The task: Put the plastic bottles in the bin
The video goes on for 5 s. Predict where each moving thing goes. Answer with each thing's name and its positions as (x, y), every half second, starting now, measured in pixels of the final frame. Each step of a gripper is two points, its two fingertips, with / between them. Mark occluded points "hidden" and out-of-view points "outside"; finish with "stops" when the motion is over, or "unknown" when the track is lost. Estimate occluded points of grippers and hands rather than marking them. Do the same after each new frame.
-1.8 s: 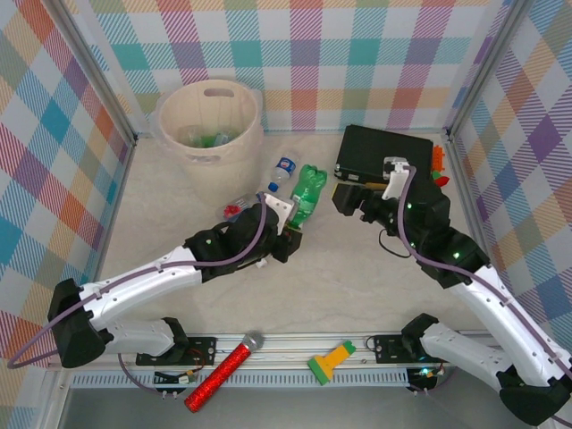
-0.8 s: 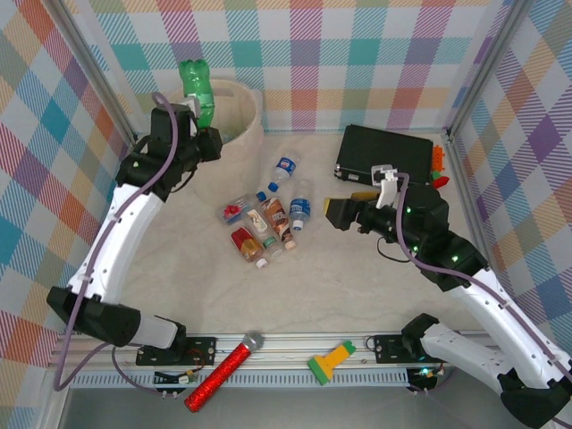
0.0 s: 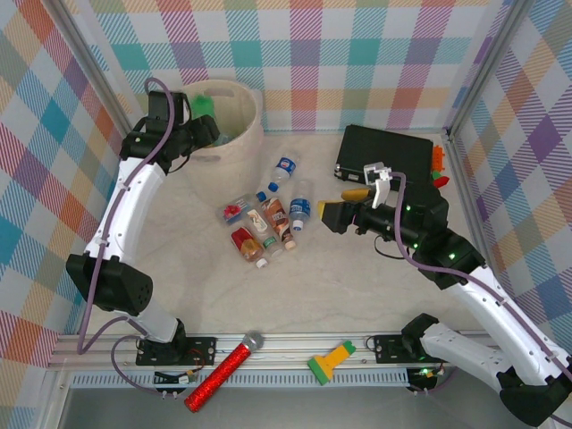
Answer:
green plastic bottle: (202, 113) (202, 141) stops
bottle with red and gold label: (248, 246) (248, 246) (248, 246) (248, 246) (248, 246) (247, 242) (245, 237) (243, 231) (248, 228) (254, 224) (255, 224)
robot's left gripper: (192, 136)/(209, 129) (187, 134)/(210, 123) (197, 177)/(222, 166) (187, 215)/(216, 201) (183, 221)/(212, 206) (183, 221)/(213, 206) (183, 221)/(213, 207) (193, 222)/(220, 207) (222, 210)/(239, 196) (240, 208)/(250, 200) (245, 209)/(252, 204)
robot's right gripper: (319, 204)/(341, 195) (319, 204)/(341, 194) (300, 215)/(323, 207) (266, 252)/(286, 244) (253, 264)/(268, 258) (249, 266)/(263, 261) (250, 266)/(259, 263) (252, 257)/(259, 253) (258, 244)/(266, 238) (255, 246)/(263, 241) (251, 250)/(266, 238)

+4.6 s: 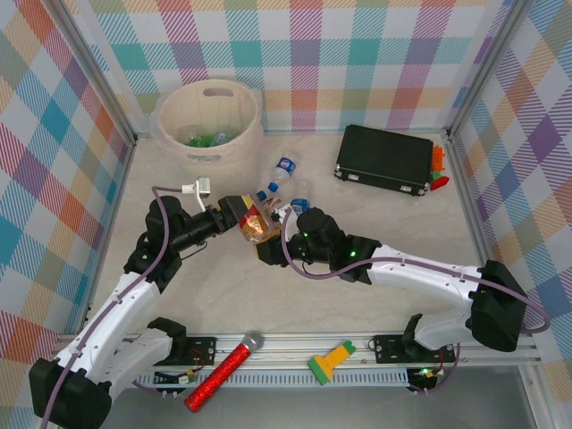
bottle with red and gold label: (255, 223) (255, 224) (231, 189) (213, 144) (199, 105) (207, 104) (222, 140) stops
robot's left gripper: (242, 209)/(252, 202) (244, 206)/(251, 202) (217, 171)/(231, 168) (191, 116)/(211, 112) (178, 97)/(197, 93) (185, 89)/(211, 82) (181, 99)/(216, 88) (191, 135)/(223, 123) (196, 164)/(227, 154) (202, 178)/(233, 169) (204, 183)/(234, 173)
robot's right gripper: (255, 247)/(262, 241) (250, 251)/(272, 234) (273, 238)/(297, 218) (289, 238)/(313, 217) (292, 238)/(317, 218) (293, 238)/(319, 218) (294, 237)/(319, 217) (289, 233)/(319, 217) (292, 209)/(321, 205) (294, 200)/(315, 203) (294, 211)/(310, 216)

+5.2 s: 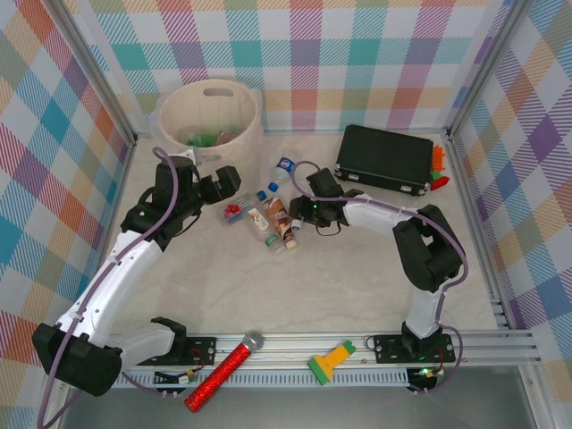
water bottle with blue label and white cap: (300, 205) (297, 203) (284, 204) (269, 205) (268, 207) (270, 207) (251, 173) (220, 134) (200, 107) (198, 105) (202, 114)
robot's left gripper: (203, 186)/(233, 175) (198, 190)/(228, 178) (199, 190)/(228, 178) (223, 186)/(249, 174) (247, 194)/(271, 186) (261, 192)/(275, 188) (240, 157)/(258, 155) (203, 119)/(225, 118) (180, 90)/(202, 87) (177, 87)/(199, 84) (194, 87)/(215, 86)
robot's right gripper: (293, 213)/(307, 218) (292, 221)/(303, 225) (295, 213)/(304, 215) (274, 220)/(283, 216) (273, 229)/(281, 223) (271, 234)/(285, 222) (276, 237)/(300, 219) (282, 232)/(307, 215) (263, 192)/(289, 168) (258, 187)/(284, 161) (260, 189)/(286, 163)

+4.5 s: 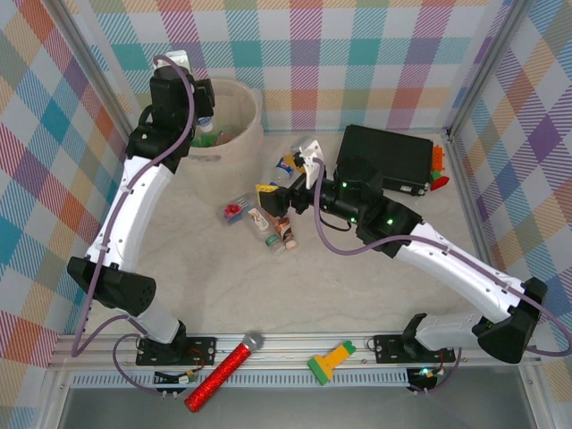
water bottle with blue label and white cap: (198, 105) (202, 114) (205, 122) stops
clear bottle with white and green label: (264, 230) (264, 230) (264, 230) (264, 230) (264, 230) (264, 230) (264, 230) (264, 230) (265, 229) (257, 214) (251, 217)
robot's left gripper: (177, 87)/(199, 84) (194, 88)/(214, 86) (187, 89)/(224, 84) (179, 114)/(216, 104) (185, 181)/(215, 166) (184, 214)/(212, 198) (184, 215)/(213, 199) (185, 216)/(213, 199) (187, 216)/(214, 200) (204, 215)/(228, 200) (226, 209)/(245, 197)
robot's right gripper: (258, 187)/(284, 161) (260, 189)/(286, 163) (261, 189)/(287, 162) (257, 190)/(283, 166) (248, 197)/(274, 179) (260, 232)/(277, 223) (268, 250)/(282, 243) (267, 250)/(281, 243) (269, 251)/(279, 246) (264, 240)/(274, 233) (255, 241)/(263, 232)

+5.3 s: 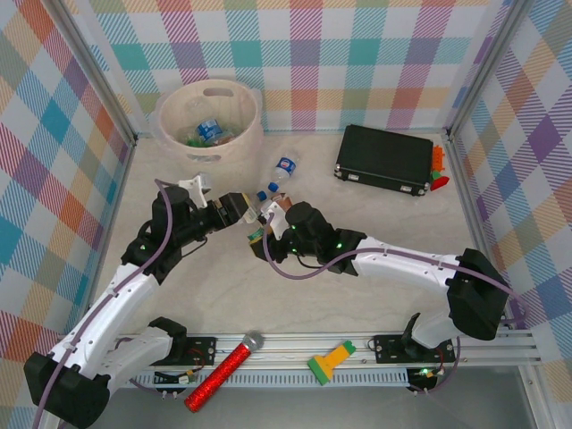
clear bottle with white and green label: (250, 219) (250, 218) (231, 185) (226, 149) (220, 113) hidden hidden (209, 132) stops
robot's left gripper: (233, 206)/(247, 199) (234, 204)/(246, 199) (213, 166)/(229, 164) (199, 112)/(220, 112) (197, 87)/(218, 86) (221, 97)/(240, 98) (218, 108)/(243, 109) (208, 97)/(241, 96) (191, 90)/(221, 86) (192, 106)/(226, 101) (190, 115)/(221, 108)
robot's right gripper: (251, 243)/(259, 235) (249, 248)/(270, 224) (261, 240)/(285, 216) (269, 235)/(294, 212) (273, 235)/(298, 213) (277, 236)/(303, 215) (277, 237)/(303, 216) (275, 239)/(300, 219) stops

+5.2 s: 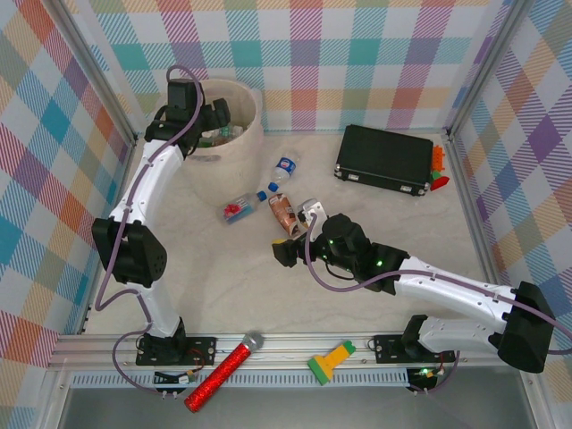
bottle with brown label: (285, 216) (285, 216) (285, 216) (285, 216) (285, 216) (287, 216) (291, 204) (285, 201) (285, 199) (282, 192) (275, 180)
robot's left gripper: (187, 117)/(218, 109) (184, 111)/(218, 100) (208, 157)/(240, 149) (210, 181)/(241, 173) (210, 186)/(242, 178) (210, 186)/(241, 178) (216, 187)/(245, 177) (250, 186)/(273, 176) (269, 187)/(289, 181) (275, 186)/(287, 182) (257, 153)/(272, 152)
robot's right gripper: (275, 242)/(301, 224) (277, 241)/(305, 225) (292, 235)/(316, 228) (287, 238)/(305, 233) (289, 238)/(303, 234) (291, 238)/(300, 235) (296, 229)/(305, 227) (290, 224)/(298, 219) (289, 224)/(297, 218) (285, 225)/(301, 215) (289, 222)/(314, 207)

